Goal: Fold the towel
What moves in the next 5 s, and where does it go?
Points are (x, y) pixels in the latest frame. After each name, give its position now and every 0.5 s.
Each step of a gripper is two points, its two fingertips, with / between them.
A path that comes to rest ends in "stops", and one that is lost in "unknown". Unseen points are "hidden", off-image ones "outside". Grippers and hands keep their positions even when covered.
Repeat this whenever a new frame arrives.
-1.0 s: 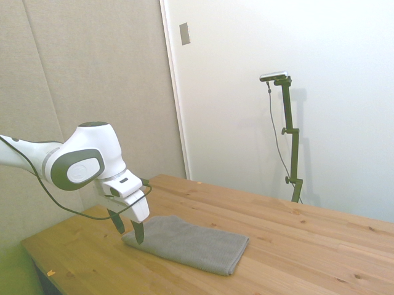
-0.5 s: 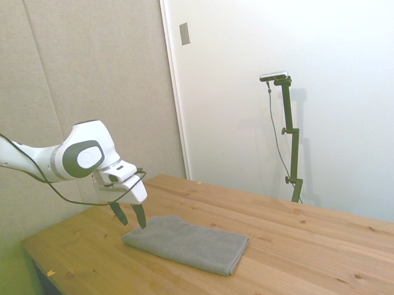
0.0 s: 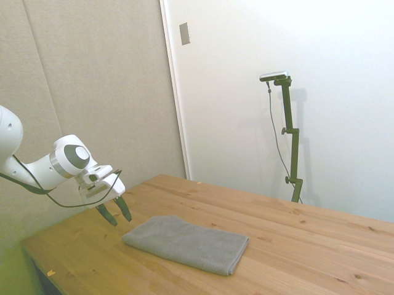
gray towel: (189, 243) (189, 243) (189, 243) (189, 243) (189, 243) (189, 243) (188, 238) (195, 233) (207, 239) (213, 246) (214, 248)
gripper: (130, 219)/(117, 223) (132, 225)/(121, 232) (145, 226)/(135, 234) (146, 226)/(136, 234) (143, 229)/(136, 234) (141, 232)/(138, 235) (140, 211)/(140, 211) (172, 197)/(172, 197) (209, 208)/(209, 208) (219, 221)/(219, 221) (222, 219)/(215, 215)

